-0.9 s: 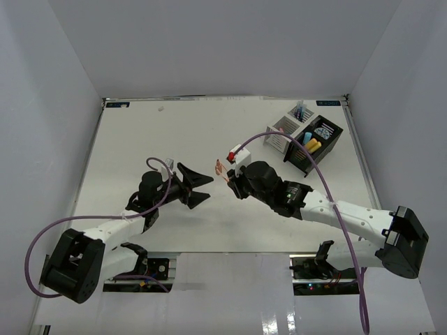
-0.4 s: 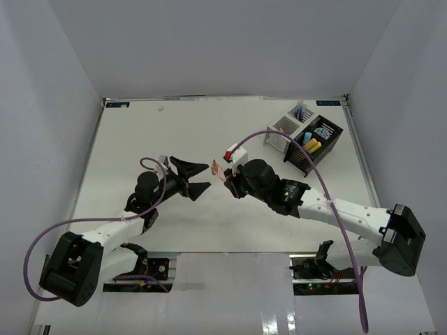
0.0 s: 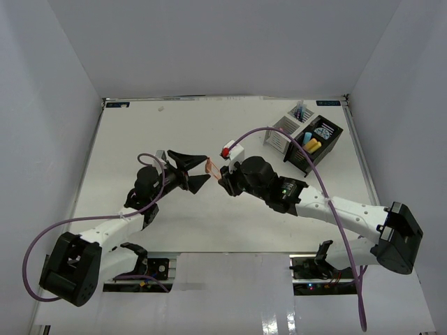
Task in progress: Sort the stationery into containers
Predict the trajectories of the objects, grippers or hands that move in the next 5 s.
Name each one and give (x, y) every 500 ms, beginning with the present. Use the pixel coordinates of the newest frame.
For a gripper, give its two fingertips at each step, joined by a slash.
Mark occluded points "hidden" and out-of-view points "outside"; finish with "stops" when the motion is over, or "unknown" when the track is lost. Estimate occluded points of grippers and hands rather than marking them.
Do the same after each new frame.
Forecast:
orange translucent highlighter: (214, 170) (213, 171) (213, 173) (213, 173) (214, 172) (214, 173) (215, 173) (216, 174) (218, 174) (222, 175) (227, 176)
robot's left gripper: (209, 175)/(206, 157) (208, 173)/(205, 155) (206, 169)/(203, 154) (206, 163)/(205, 152) (207, 166)/(208, 157) (206, 160)/(209, 154) (207, 162)/(209, 158) (209, 164)/(211, 163) (214, 165)/(215, 164) (218, 165)/(220, 165) (223, 167)/(225, 167)
robot's right gripper: (219, 181)/(223, 177) (217, 181)/(221, 178) (219, 185)/(223, 181) (221, 185)/(225, 182) (221, 185)/(225, 181) (222, 185)/(226, 181) (221, 185)/(225, 181) (221, 184)/(225, 181) (222, 183)/(226, 179) (227, 183)/(231, 179) (230, 183)/(234, 179)

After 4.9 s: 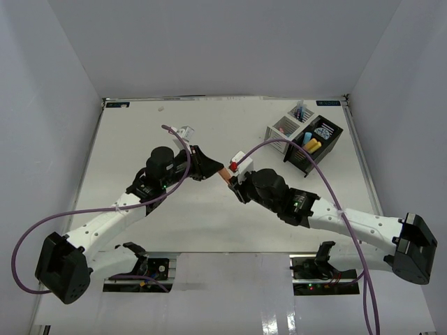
orange translucent highlighter: (226, 177) (230, 174) (232, 172) (232, 157) (244, 149) (264, 133) (278, 116) (283, 123) (284, 128) (284, 132) (284, 132)
robot's left gripper: (222, 166)/(224, 166) (225, 165)/(227, 165) (228, 163)/(230, 164) (220, 158)/(234, 162) (201, 145)/(223, 150) (184, 164)/(206, 170) (175, 174)/(197, 180) (174, 174)/(197, 180) (174, 174)/(197, 180) (171, 172)/(194, 178) (152, 161)/(178, 163)
robot's right gripper: (229, 183)/(233, 179) (232, 181)/(236, 176) (234, 178)/(238, 174) (233, 164)/(237, 160) (243, 160)/(248, 157) (271, 140)/(276, 139) (280, 127)/(285, 127) (286, 131)/(291, 131) (280, 129)/(295, 128) (298, 120)/(324, 120) (329, 162)/(357, 162)

